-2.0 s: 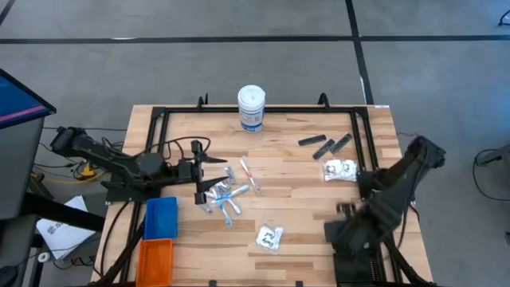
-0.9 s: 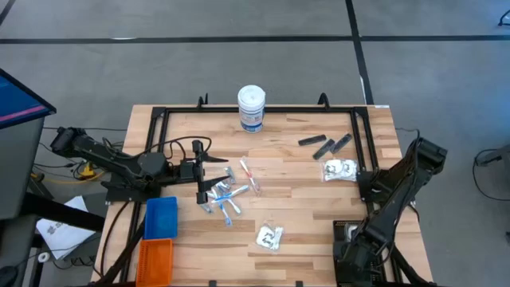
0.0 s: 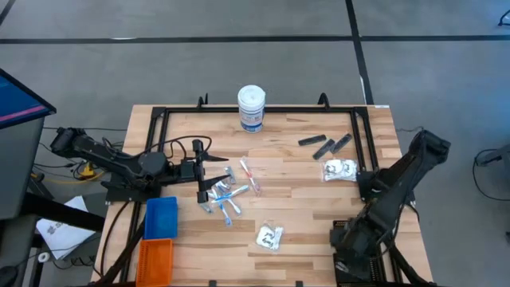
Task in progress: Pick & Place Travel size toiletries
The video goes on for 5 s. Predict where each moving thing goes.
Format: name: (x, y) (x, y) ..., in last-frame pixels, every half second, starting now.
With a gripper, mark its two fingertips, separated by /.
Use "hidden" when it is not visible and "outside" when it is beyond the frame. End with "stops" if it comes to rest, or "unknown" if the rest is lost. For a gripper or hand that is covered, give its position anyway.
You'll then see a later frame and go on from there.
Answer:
wrapped blue toothbrush: (230, 195) (230, 195) (230, 195) (230, 195) (230, 195) (230, 195) (230, 193) (230, 190) (232, 185) (232, 180) (227, 176)
robot's left gripper: (229, 160)/(231, 174) (229, 160)/(231, 174) (230, 157)/(232, 171) (228, 166)/(228, 179) (241, 182)/(240, 193) (233, 187)/(234, 196) (233, 188)/(235, 195) (234, 188)/(234, 191) (237, 179)/(237, 179) (242, 179)/(242, 179) (230, 175)/(230, 175)
robot's right gripper: (351, 261)/(351, 252) (301, 183)/(300, 176) (266, 149)/(266, 142) (272, 132)/(272, 127) (273, 129)/(273, 124) (274, 121)/(275, 116) (275, 120)/(275, 116) (275, 121)/(275, 116) (274, 121)/(275, 117) (270, 136)/(269, 130) (243, 167)/(240, 151)

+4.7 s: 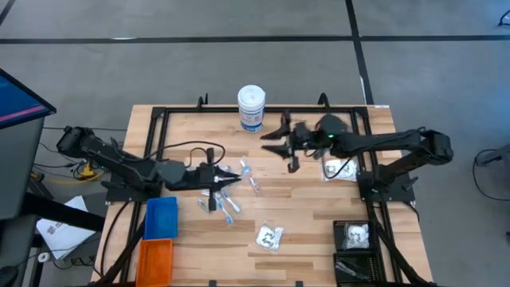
wrapped blue toothbrush: (232, 178) (226, 175) (224, 175) (214, 173) (200, 187) (192, 233) (183, 270) (170, 270) (157, 270) (150, 268) (151, 268)
robot's left gripper: (241, 177)/(241, 177) (224, 174)/(224, 175) (227, 173)/(227, 174) (213, 165)/(213, 165) (208, 179)/(209, 179) (228, 227)/(229, 227) (176, 274)/(176, 274) (154, 282)/(154, 282) (146, 273)/(147, 273) (148, 266)/(149, 266) (148, 261)/(153, 262)
robot's right gripper: (259, 148)/(258, 139) (236, 174)/(233, 157) (231, 184)/(226, 166) (243, 166)/(241, 149) (266, 133)/(265, 114) (272, 120)/(273, 104) (270, 122)/(271, 105) stops

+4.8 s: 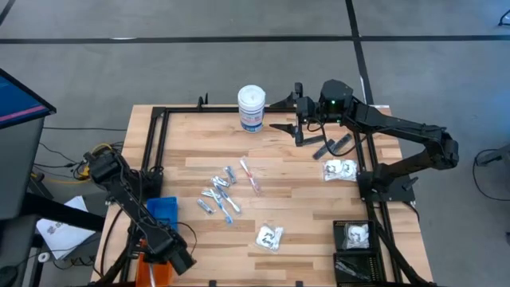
wrapped blue toothbrush: (151, 267) (151, 269) (151, 271) hidden hidden hidden hidden hidden (167, 269) (166, 269) (158, 267)
robot's left gripper: (148, 262)/(150, 263) (149, 263)/(160, 264) (147, 279)/(147, 279) (140, 285)/(140, 285) outside (150, 285)/(150, 285) (156, 285)/(156, 285) (163, 283)/(163, 283) (180, 257)/(180, 257) (183, 261)/(183, 261) (174, 264)/(174, 264)

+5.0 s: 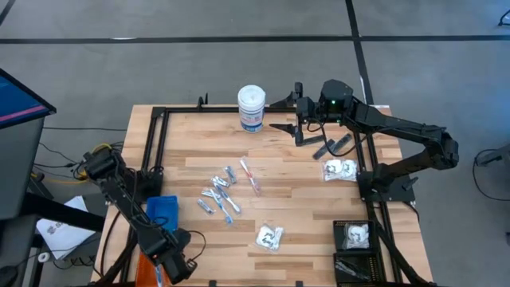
wrapped blue toothbrush: (222, 206) (222, 206) (222, 206) (222, 206) (222, 205) (222, 205) (222, 204) (190, 234) (164, 258) (157, 267) (157, 264)
small toothpaste tube: (206, 206) hidden hidden hidden hidden hidden (201, 221) stops
robot's left gripper: (174, 264)/(174, 264) (215, 223)/(215, 223) (210, 204)/(215, 207) (226, 203)/(224, 213) (226, 205)/(223, 215) (225, 204)/(222, 213) (227, 202)/(227, 203) (203, 215)/(203, 215) (167, 264)/(168, 265) (160, 274)/(161, 274) (152, 267)/(153, 268)

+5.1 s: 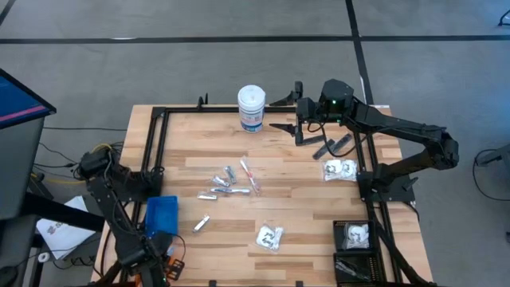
robot's left gripper: (153, 266)/(154, 267) (139, 265)/(140, 266) (149, 259)/(149, 259) (157, 258)/(159, 260) (156, 263)/(164, 267) (157, 259)/(161, 261) (197, 245)/(197, 245) (195, 259)/(195, 259) (181, 271)/(181, 271) (186, 272)/(186, 272) (212, 241)/(212, 241)

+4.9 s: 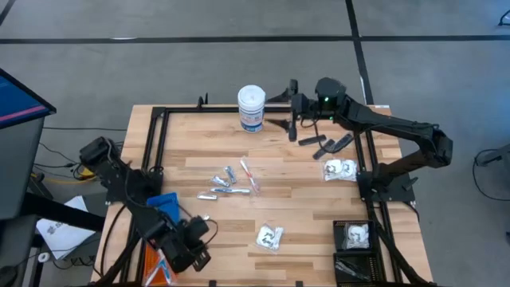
small toothpaste tube: (207, 196) (207, 196) (207, 196) (207, 196) (207, 196) hidden hidden hidden hidden hidden (165, 218)
robot's left gripper: (209, 247)/(209, 247) (216, 223)/(216, 223) (213, 210)/(213, 210) (205, 203)/(205, 203) (200, 190)/(201, 196) (207, 190)/(208, 197) (211, 191)/(211, 198) (214, 192)/(214, 199) (215, 197)/(214, 203) (214, 194)/(215, 195) (177, 210)/(178, 210)
robot's right gripper: (265, 117)/(267, 100) (274, 118)/(273, 104) (280, 107)/(285, 96) (312, 117)/(316, 104) (318, 124)/(321, 110) stops

